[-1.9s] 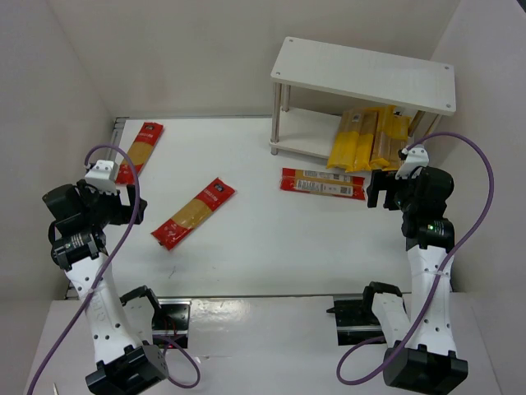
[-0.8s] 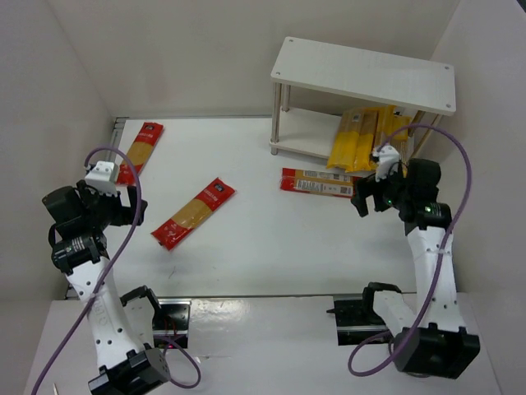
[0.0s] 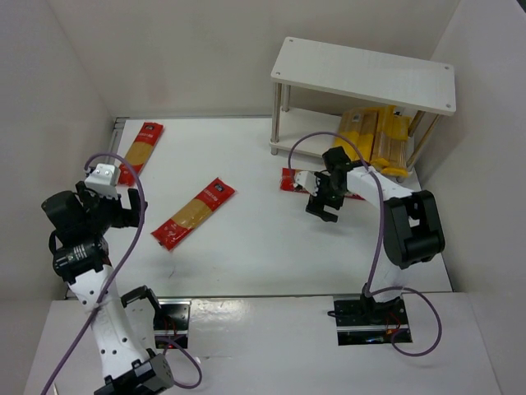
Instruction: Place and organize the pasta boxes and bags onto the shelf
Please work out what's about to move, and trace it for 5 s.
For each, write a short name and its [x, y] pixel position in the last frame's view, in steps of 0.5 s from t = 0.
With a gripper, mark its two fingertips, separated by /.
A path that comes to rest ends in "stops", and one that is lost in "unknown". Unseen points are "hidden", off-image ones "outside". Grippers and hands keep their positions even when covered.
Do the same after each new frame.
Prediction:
red spaghetti bag with barcode label: [322, 184] [322, 184] [323, 182] [317, 185] [292, 197] [279, 202] stops
robot's right gripper: [325, 220]/[330, 197] [322, 200]/[327, 176] [321, 191]/[324, 179] [321, 185]/[321, 184] [280, 203]/[281, 202] [276, 226]/[278, 202] [288, 216]/[291, 193] [286, 210]/[288, 187] [287, 211]/[289, 189] [288, 213]/[289, 191] [284, 214]/[285, 192]

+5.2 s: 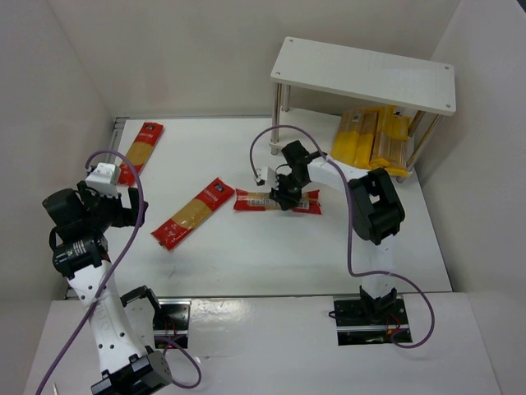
red spaghetti bag with barcode label: [278, 202] [275, 206] [294, 183] [317, 165] [322, 154] [326, 144] [330, 134] [329, 135] [328, 138] [327, 147] [324, 152]
robot's right gripper: [283, 209]/[283, 200] [279, 210]/[282, 203] [290, 197]/[297, 191] [312, 171]/[321, 170] [318, 160]/[327, 160] [318, 147]/[327, 147] [328, 136]/[337, 137] [326, 139]/[335, 139] [326, 137]/[335, 138] [325, 147]/[331, 150] [324, 152]/[327, 157]

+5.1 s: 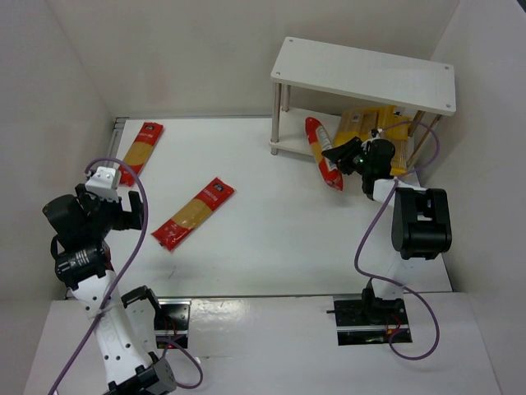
red spaghetti bag with barcode label: [324, 153] [323, 139] [326, 134] [331, 133] [324, 137] stops
robot's right gripper: [323, 151]/[327, 156] [323, 137]/[326, 142] [325, 131]/[328, 136] [331, 130]/[335, 135] [336, 114]/[344, 125] [340, 119]/[348, 131] [329, 149]/[349, 159] [355, 176]/[385, 176] [369, 190]/[402, 188] [372, 193]/[407, 190] [372, 194]/[407, 190]

